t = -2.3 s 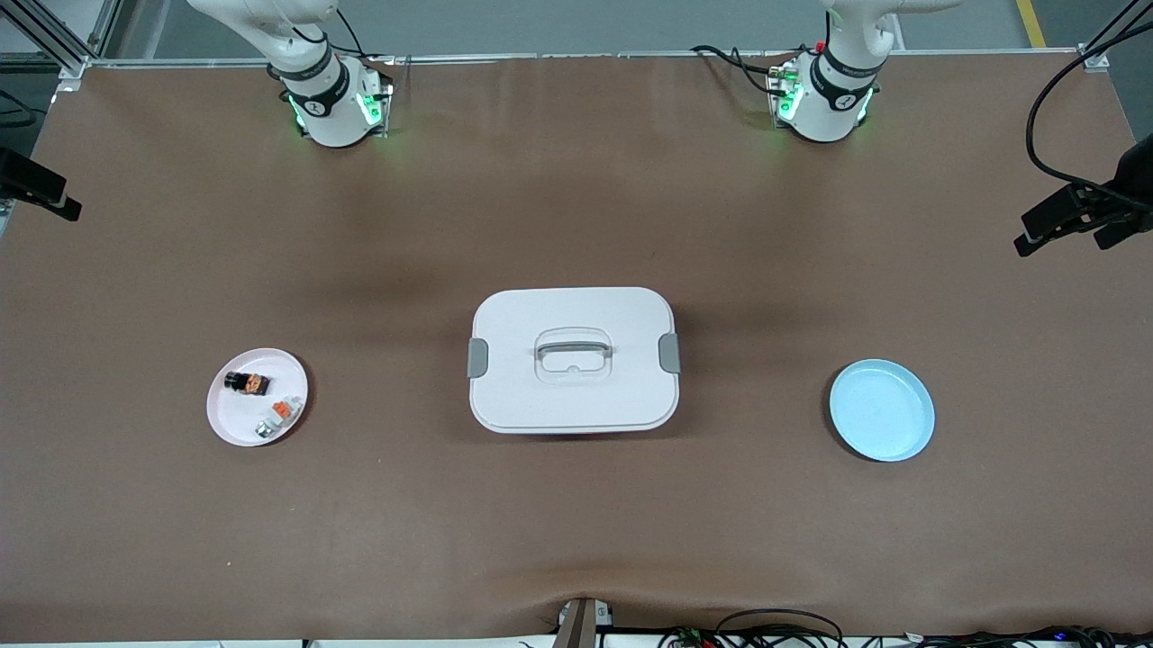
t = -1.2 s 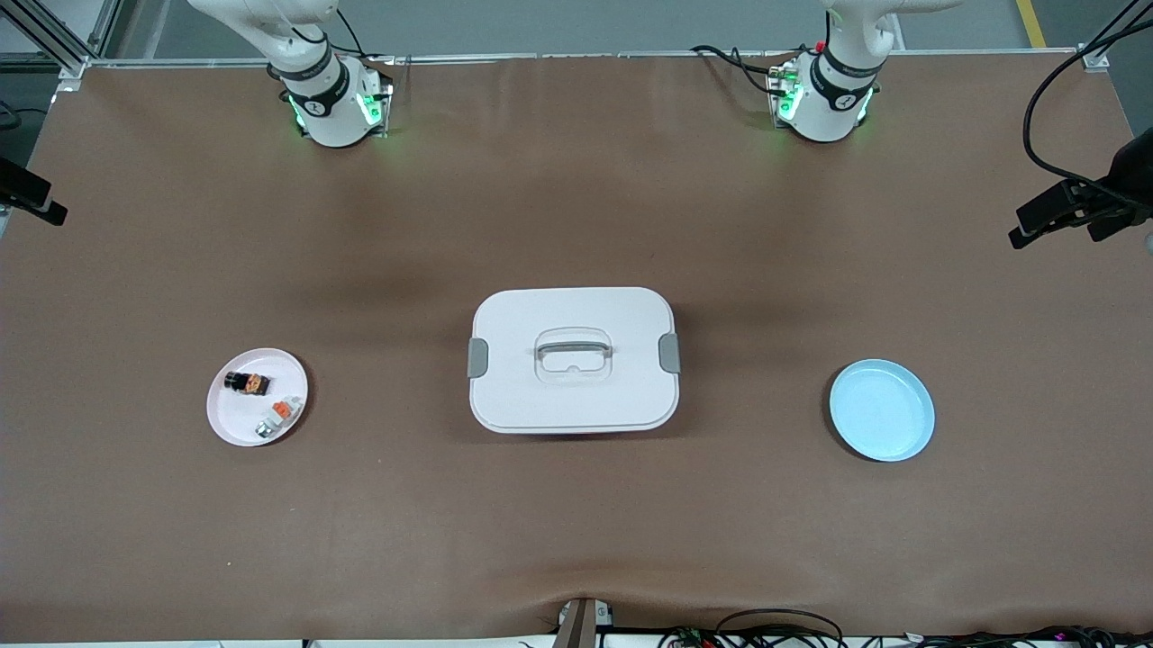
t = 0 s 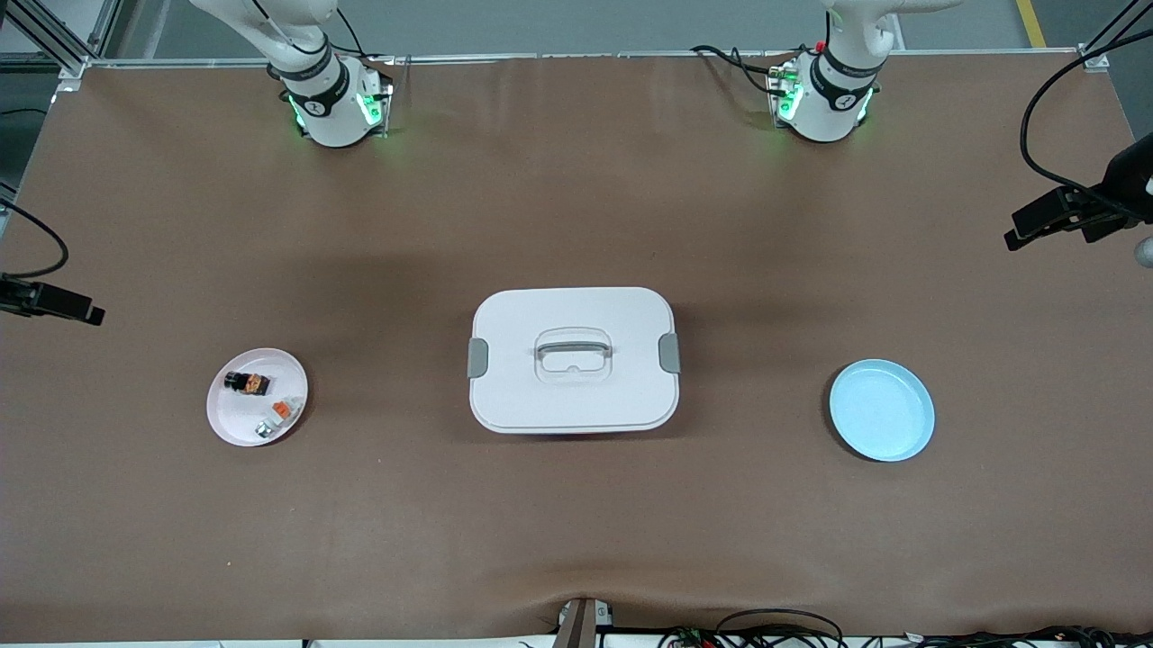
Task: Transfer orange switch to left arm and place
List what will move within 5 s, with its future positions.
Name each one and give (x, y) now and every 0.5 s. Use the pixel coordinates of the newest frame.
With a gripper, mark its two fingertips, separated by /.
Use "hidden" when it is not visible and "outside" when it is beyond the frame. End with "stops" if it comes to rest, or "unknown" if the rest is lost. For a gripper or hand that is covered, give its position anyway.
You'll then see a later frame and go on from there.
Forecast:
robot's left gripper: (1011, 244)/(1082, 236) (1007, 244)/(1078, 237) (957, 253)/(1022, 250) (905, 248)/(957, 254) (894, 267)/(935, 285) (883, 297)/(923, 311) stops
robot's right gripper: (35, 310)/(98, 318) (89, 348)/(143, 358) (147, 364)/(196, 372) (172, 373)/(218, 381) (192, 378)/(235, 388) (212, 377)/(255, 388) stops

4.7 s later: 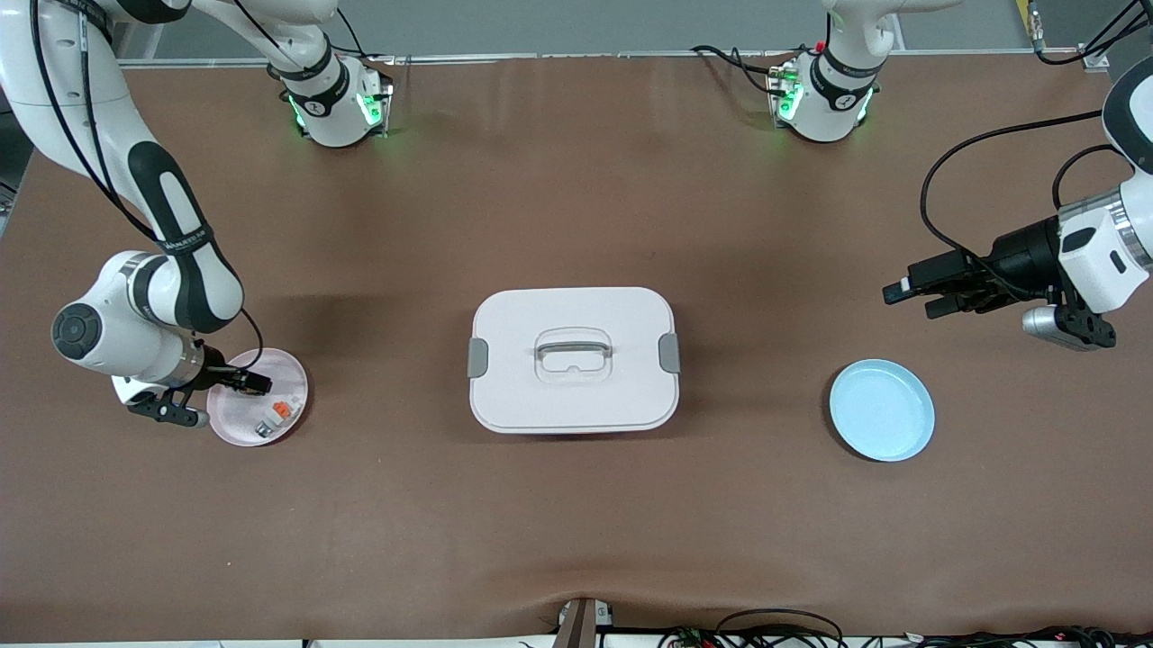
orange and black switch: (247, 383) (247, 383) (247, 383) (247, 383) (248, 373) (273, 363) (329, 354) (387, 345) (443, 334) (491, 317) (537, 295)
robot's left gripper: (886, 298)/(925, 311) (886, 298)/(924, 311) (887, 298)/(925, 311) (887, 298)/(926, 311) (887, 298)/(926, 311) (893, 299)/(931, 312) (895, 269)/(927, 284) (841, 216)/(868, 235) (686, 214)/(721, 229) (635, 192)/(672, 207) (583, 202)/(621, 217)
robot's right gripper: (223, 376)/(264, 386) (219, 377)/(261, 388) (224, 379)/(258, 387) (225, 379)/(256, 386) (229, 364)/(258, 375) (253, 349)/(278, 371) (315, 334)/(333, 365) (375, 325)/(389, 363) (440, 311)/(450, 355) (497, 289)/(507, 333) (528, 266)/(540, 311)

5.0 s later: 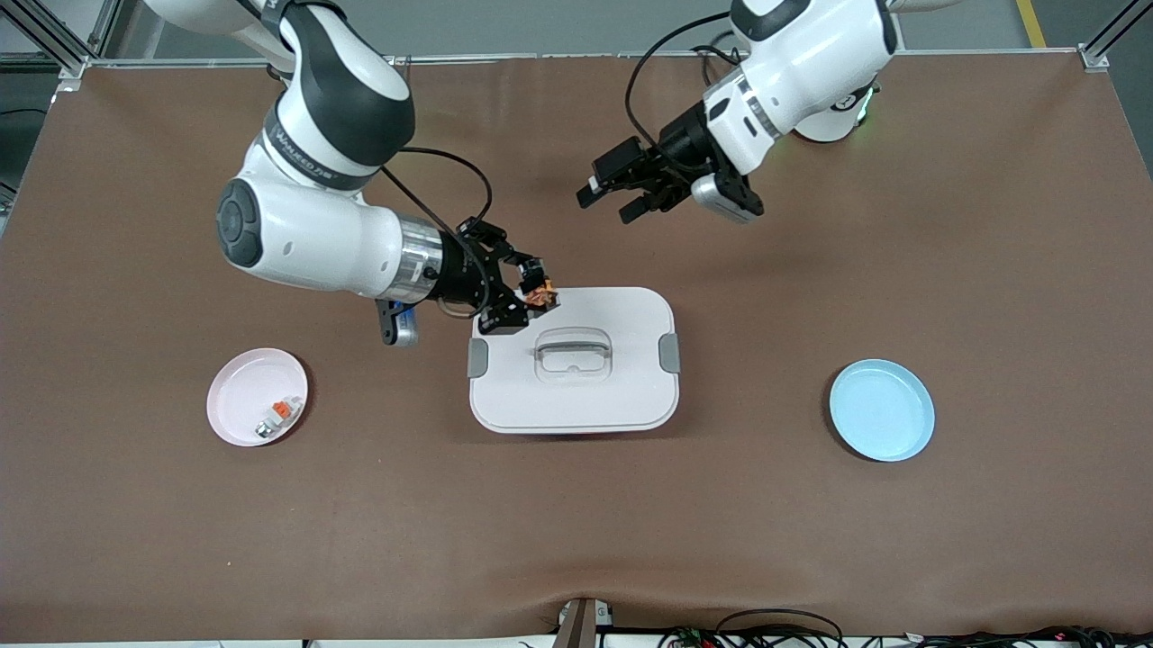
orange and black switch: (539, 293) (569, 244) (564, 220) (562, 225) (560, 230) (567, 227) (576, 223) stops
robot's left gripper: (581, 202)/(619, 217) (564, 210)/(602, 225) (570, 240)/(605, 250) (557, 216)/(594, 227) (554, 204)/(591, 216) (553, 206)/(589, 218) (544, 220)/(580, 229) (539, 218)/(575, 227) (540, 217)/(576, 227) (543, 224)/(559, 228) (543, 224)/(557, 227)
robot's right gripper: (530, 264)/(541, 309) (554, 217)/(573, 259) (548, 189)/(568, 232) (532, 204)/(549, 249) (545, 203)/(562, 247) (555, 197)/(572, 241) stops

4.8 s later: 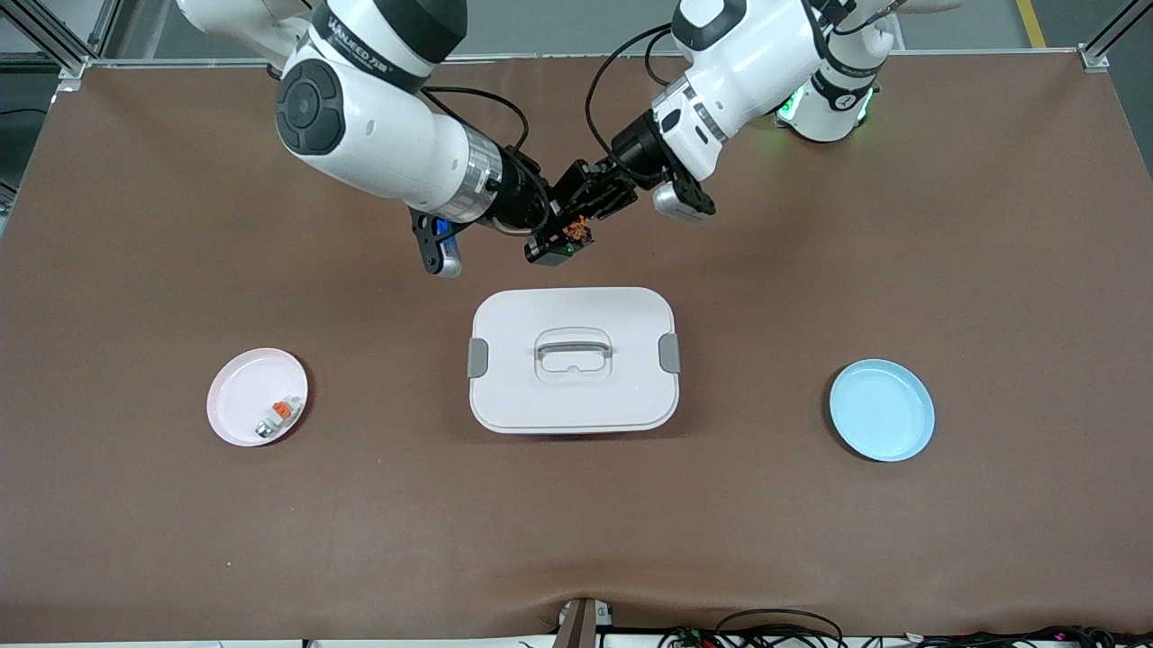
orange and black switch: (576, 230) (575, 232) (575, 234) (606, 222) (662, 234) (770, 261) (881, 288) (1004, 295) (1095, 299) (1114, 312) (1075, 348)
robot's left gripper: (543, 224)/(558, 227) (544, 224)/(558, 227) (545, 225)/(559, 228) (574, 215)/(587, 218) (633, 231)/(647, 232) (712, 276)/(728, 274) (841, 290)/(859, 285) (974, 289)/(992, 284) (1047, 298)/(1067, 293) (1079, 304)/(1100, 300) (1035, 339)/(1055, 334)
robot's right gripper: (560, 202)/(576, 245) (555, 197)/(575, 251) (533, 206)/(567, 255) (417, 236)/(473, 258) (303, 263)/(368, 266) (170, 293)/(238, 281) (93, 295)/(163, 285) (51, 282)/(122, 277) (50, 271)/(126, 265) (51, 257)/(127, 254) (35, 255)/(114, 256)

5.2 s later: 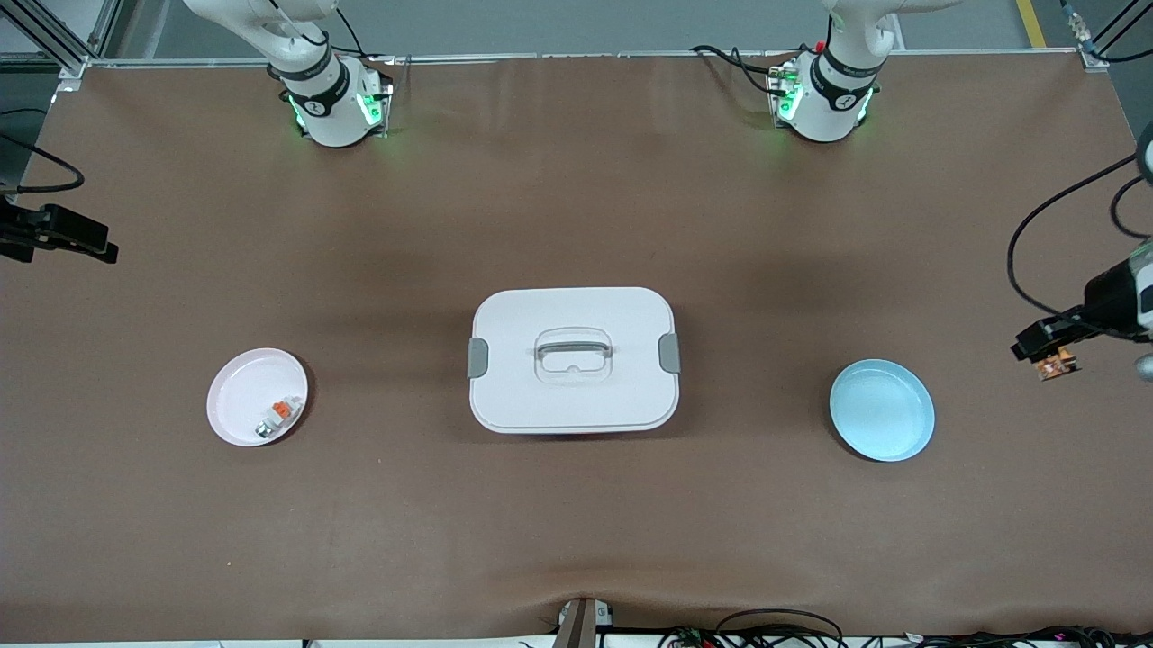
orange and black switch: (1056, 364) (1029, 372) (968, 374) (935, 387) (912, 402) (885, 406) (880, 412) stops
robot's left gripper: (1015, 358)/(1034, 352) (1000, 376)/(1011, 362) (954, 392)/(958, 373) (921, 410)/(921, 391) (902, 417)/(901, 398) (874, 419)/(872, 401) (868, 423)/(867, 405) (870, 428)/(868, 407) (879, 448)/(874, 400) (909, 449)/(906, 399) (967, 419)/(975, 367)
robot's right gripper: (35, 254)/(113, 255) (38, 249)/(116, 249) (35, 241)/(113, 241) (42, 239)/(117, 240) (38, 230)/(110, 232) (36, 230)/(108, 232) (22, 228)/(94, 233) (27, 232)/(97, 242) (18, 230)/(90, 239) stops

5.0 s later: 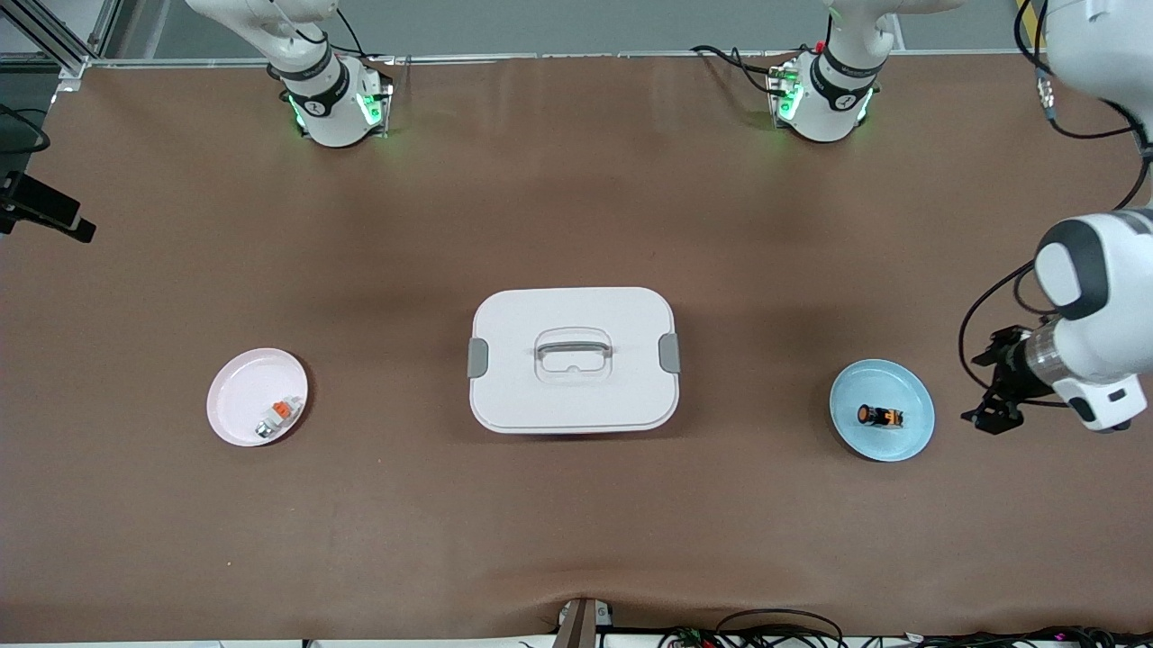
robot's left gripper: (969, 417)/(978, 365) (1014, 374)/(1046, 333) (1049, 336)/(1100, 311) (1054, 316)/(1116, 298) (1035, 292)/(1107, 281) (1047, 247)/(1123, 241) (1030, 256)/(1103, 249) (1041, 259)/(1115, 251) (1029, 259)/(1103, 253) (1021, 259)/(1095, 253) (1017, 259)/(1091, 255)
robot's right gripper: (16, 226)/(90, 234) (19, 222)/(94, 230) (23, 219)/(96, 226) (21, 222)/(95, 229) (19, 226)/(93, 234) (24, 229)/(97, 236) (41, 222)/(113, 228) (74, 214)/(148, 217) (80, 216)/(154, 217) (67, 240)/(142, 242) (71, 242)/(145, 244)

